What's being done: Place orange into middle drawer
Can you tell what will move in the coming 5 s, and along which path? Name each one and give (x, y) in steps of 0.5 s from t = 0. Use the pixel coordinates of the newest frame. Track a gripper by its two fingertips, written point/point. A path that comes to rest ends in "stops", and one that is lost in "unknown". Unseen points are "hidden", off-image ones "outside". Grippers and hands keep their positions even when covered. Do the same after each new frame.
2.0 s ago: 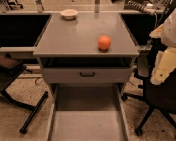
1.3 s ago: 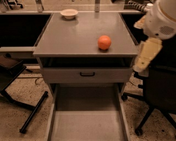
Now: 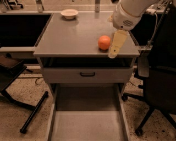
robot gripper with cream fingers: (112, 57)/(108, 20) (106, 52)/(104, 19) (106, 44)/(104, 16) (107, 44)/(106, 17) (108, 45)/(108, 18) (110, 45)/(110, 19) (111, 46)/(115, 21) (111, 47)/(114, 24) (111, 49)/(114, 28) (110, 51)/(113, 30) (108, 51)/(111, 31)

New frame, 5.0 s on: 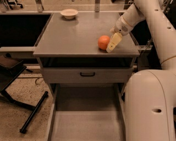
orange: (105, 43) (105, 43) (105, 43) (104, 43) (104, 43) (103, 44) (103, 45) (111, 37) (112, 35) (119, 62) (123, 84)
robot gripper with cream fingers: (108, 51)/(111, 31) (105, 52)/(106, 32) (103, 52)/(104, 32) (101, 53)/(101, 34) (98, 54)/(98, 36) (97, 53)/(97, 39) (97, 51)/(97, 41) (103, 43)/(104, 31) (103, 41)/(105, 27) (109, 66)/(112, 53) (114, 88)/(115, 77)

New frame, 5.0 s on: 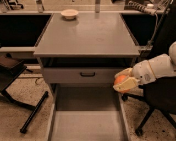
orange: (123, 84) (121, 86) (106, 90) (94, 95) (94, 99) (95, 101) (95, 102) (95, 105) (93, 108) (90, 113) (87, 120)
robot gripper with cream fingers: (114, 88)/(115, 77) (112, 89)/(113, 78) (99, 92)/(100, 83) (87, 96)/(90, 87) (87, 100)/(91, 90) (86, 102)/(93, 93) (87, 103)/(93, 93) (86, 106)/(92, 97) (85, 110)/(91, 101) (83, 114)/(89, 106) (80, 120)/(86, 113)

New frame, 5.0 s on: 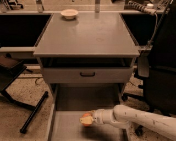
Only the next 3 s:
orange: (87, 120) (86, 120) (82, 119) (78, 118) (78, 119) stops
robot gripper with cream fingers: (80, 120)/(86, 113) (79, 121)/(85, 113) (74, 120)/(81, 113) (71, 119)/(78, 112) stops

